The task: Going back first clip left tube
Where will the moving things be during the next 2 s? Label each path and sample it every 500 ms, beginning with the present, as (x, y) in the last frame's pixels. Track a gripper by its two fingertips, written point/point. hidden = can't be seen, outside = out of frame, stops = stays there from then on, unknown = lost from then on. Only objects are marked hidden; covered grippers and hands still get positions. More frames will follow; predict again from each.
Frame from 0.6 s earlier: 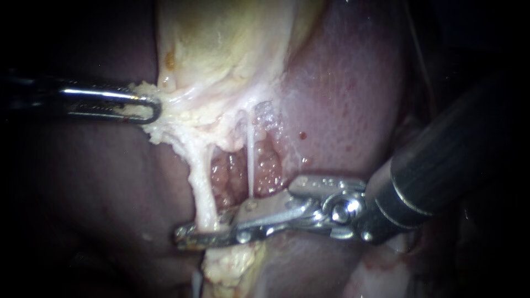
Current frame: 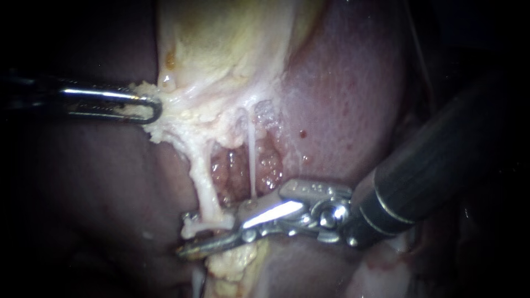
white surgical clip: (207, 223) (213, 206) (217, 208) (222, 209) (224, 210)
thick white tube (cystic duct): (205, 186) (208, 180) (214, 181) (219, 182) (223, 182)
left gripper: (160, 104)/(158, 116) (160, 105)/(158, 116) (168, 108)/(166, 119) (176, 110)/(174, 122) (181, 112)/(179, 124)
right gripper: (184, 218)/(178, 252) (197, 178)/(193, 223) (241, 164)/(239, 213) (284, 151)/(285, 204) (311, 142)/(313, 198)

